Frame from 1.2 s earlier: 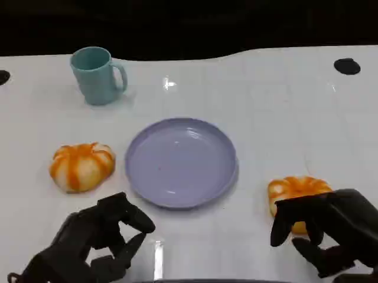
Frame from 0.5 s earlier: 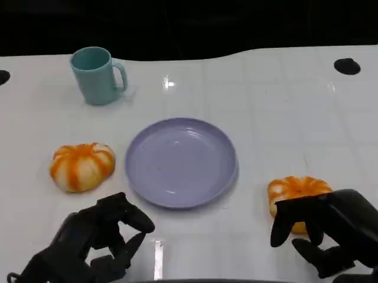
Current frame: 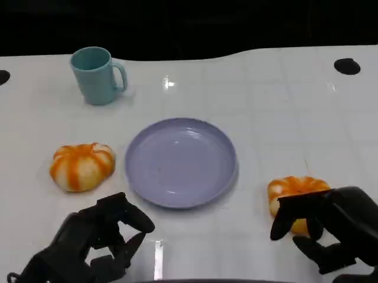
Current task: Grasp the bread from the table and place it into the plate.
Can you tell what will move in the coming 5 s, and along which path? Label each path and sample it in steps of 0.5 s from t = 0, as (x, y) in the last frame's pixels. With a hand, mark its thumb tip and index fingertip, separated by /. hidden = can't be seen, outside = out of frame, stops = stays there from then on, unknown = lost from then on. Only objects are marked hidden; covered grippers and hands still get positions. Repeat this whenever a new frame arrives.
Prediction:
orange-striped bread bun: (301, 204) (301, 204) (301, 204) (301, 204) (301, 204) (297, 195) (289, 180) (295, 167) (293, 160) (250, 142) (213, 133)
left robot hand: (145, 233)/(154, 229) (144, 233)/(152, 228) (143, 232)/(151, 228) (144, 232)/(153, 228) (146, 231)/(155, 226) (147, 228)/(156, 223) (148, 227)/(157, 223) (148, 227)/(157, 223) (148, 227)/(157, 223) (151, 228)/(160, 224) (154, 228)/(163, 224)
right robot hand: (294, 238)/(273, 238) (302, 241)/(277, 210) (311, 245)/(281, 182) (306, 242)/(280, 184) (303, 233)/(281, 186) (298, 218)/(280, 176) (289, 198)/(273, 166) (289, 190)/(276, 165) (287, 186)/(276, 158) (245, 167)/(236, 139) (209, 156)/(199, 129)

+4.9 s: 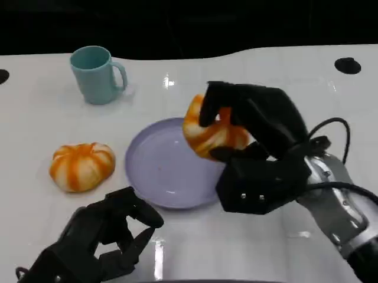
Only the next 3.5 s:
orange-striped bread bun: (216, 127) (202, 154) (189, 173) (187, 178) stops
right robot hand: (211, 153)/(204, 124) (201, 168)/(182, 146) (191, 177)/(167, 142) (199, 179)/(176, 129) (227, 195)/(203, 147) (251, 213)/(232, 184) (275, 230)/(260, 220) (289, 241)/(277, 242)

